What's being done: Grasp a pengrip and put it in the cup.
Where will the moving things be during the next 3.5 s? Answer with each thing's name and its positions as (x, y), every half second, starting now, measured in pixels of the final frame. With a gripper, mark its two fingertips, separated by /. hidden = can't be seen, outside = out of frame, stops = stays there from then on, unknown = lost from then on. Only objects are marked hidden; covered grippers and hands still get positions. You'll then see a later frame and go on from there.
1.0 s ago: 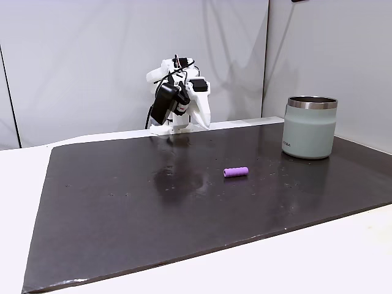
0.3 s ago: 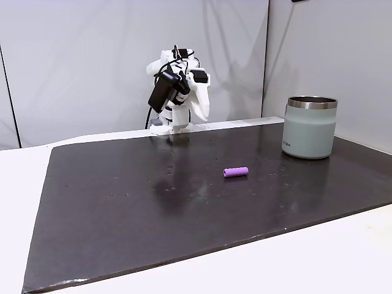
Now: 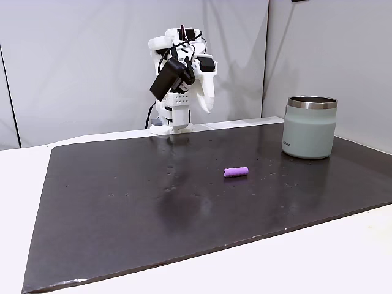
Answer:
purple pen grip: (236, 172) (236, 172) (236, 172) (236, 172) (234, 171) (238, 156) (259, 124) (292, 93)
white robot gripper: (209, 113)/(211, 110) (215, 132)/(217, 130) (228, 143)/(236, 142) (229, 162)/(239, 163) (229, 169)/(236, 173) (234, 155)/(237, 158) (255, 124)/(259, 125) (289, 93)/(294, 93)

